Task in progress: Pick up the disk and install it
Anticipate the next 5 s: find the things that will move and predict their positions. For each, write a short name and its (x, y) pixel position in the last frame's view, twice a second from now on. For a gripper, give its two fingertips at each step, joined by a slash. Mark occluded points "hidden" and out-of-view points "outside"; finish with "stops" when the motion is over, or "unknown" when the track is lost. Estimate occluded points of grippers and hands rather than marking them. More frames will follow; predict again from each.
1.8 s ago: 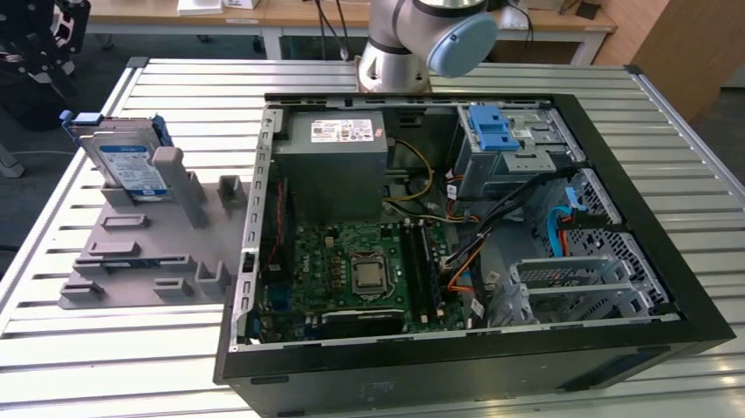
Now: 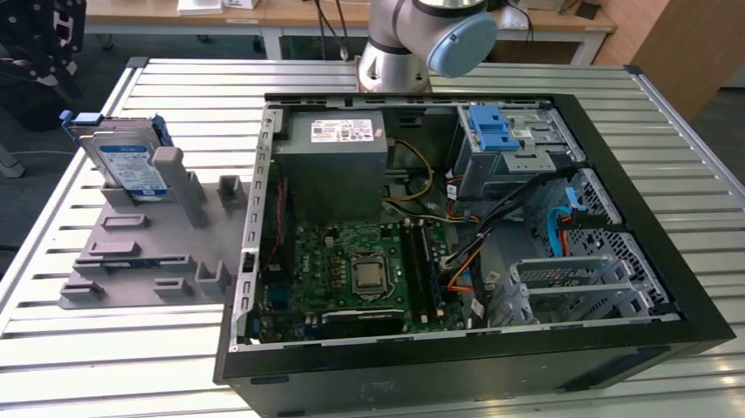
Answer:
gripper: (71, 96)/(71, 96) (71, 96)/(70, 96) (70, 97)/(70, 97) (70, 97)/(70, 97) (70, 97)/(70, 97) (70, 98)/(70, 98) (69, 99)/(69, 99) (70, 97)/(67, 101) (77, 92)/(64, 109) (79, 91)/(60, 118) (79, 96)/(60, 124)

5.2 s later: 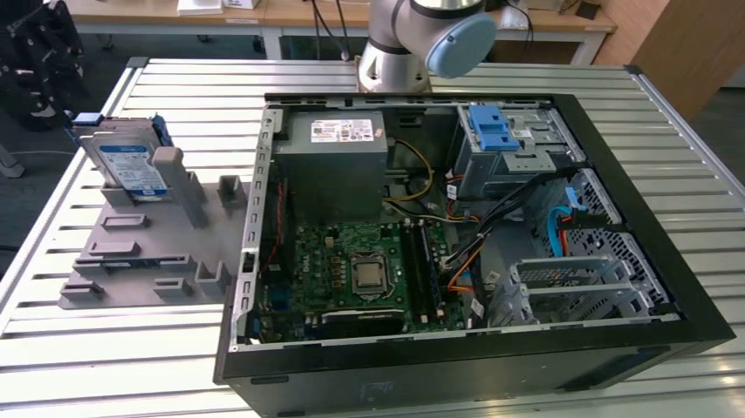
gripper: (81, 98)/(62, 126) (87, 100)/(69, 127) (90, 104)/(72, 130) (91, 107)/(75, 133) (95, 112)/(79, 139) (97, 115)/(82, 142) (97, 120)/(84, 142) (98, 121)/(85, 143) (100, 123)/(87, 145) stops

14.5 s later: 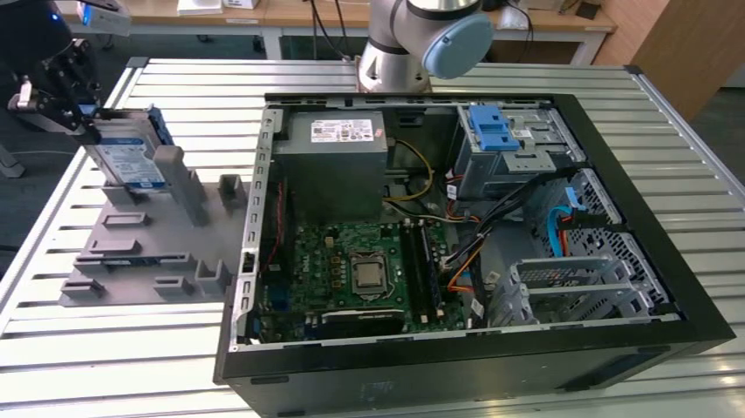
hard disk in blue caddy: (123, 149) (123, 148) (122, 147) (122, 145) (121, 143) (120, 141) (119, 139) (119, 138) stops
gripper: (97, 127)/(89, 142) (97, 127)/(89, 141) (96, 126)/(88, 140) (95, 124)/(87, 138) (93, 121)/(85, 136) (92, 119)/(83, 133) (90, 117)/(82, 131) (89, 115)/(81, 130) (88, 114)/(80, 128) stops

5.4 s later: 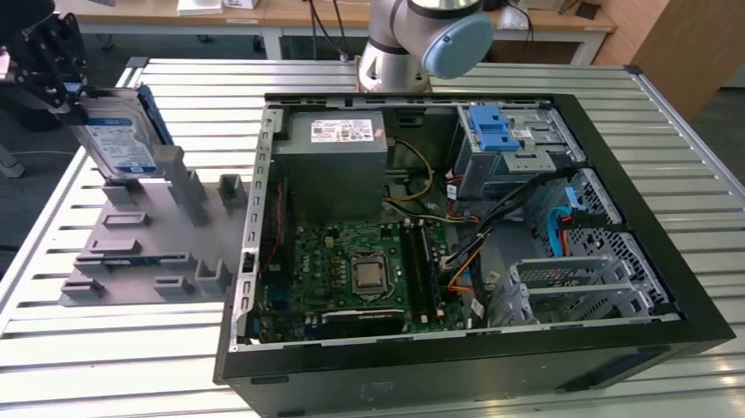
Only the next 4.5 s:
hard disk in blue caddy: (116, 131) (116, 128) (114, 125) (114, 122) (113, 120) (112, 117) (112, 114) (111, 112) stops
gripper: (84, 107)/(75, 122) (82, 104)/(73, 118) (80, 100)/(70, 115) (77, 97)/(68, 111) (75, 93)/(66, 108) (73, 90)/(64, 105) (71, 88)/(62, 102) (70, 85)/(60, 100) (68, 82)/(58, 97) (66, 79)/(56, 94)

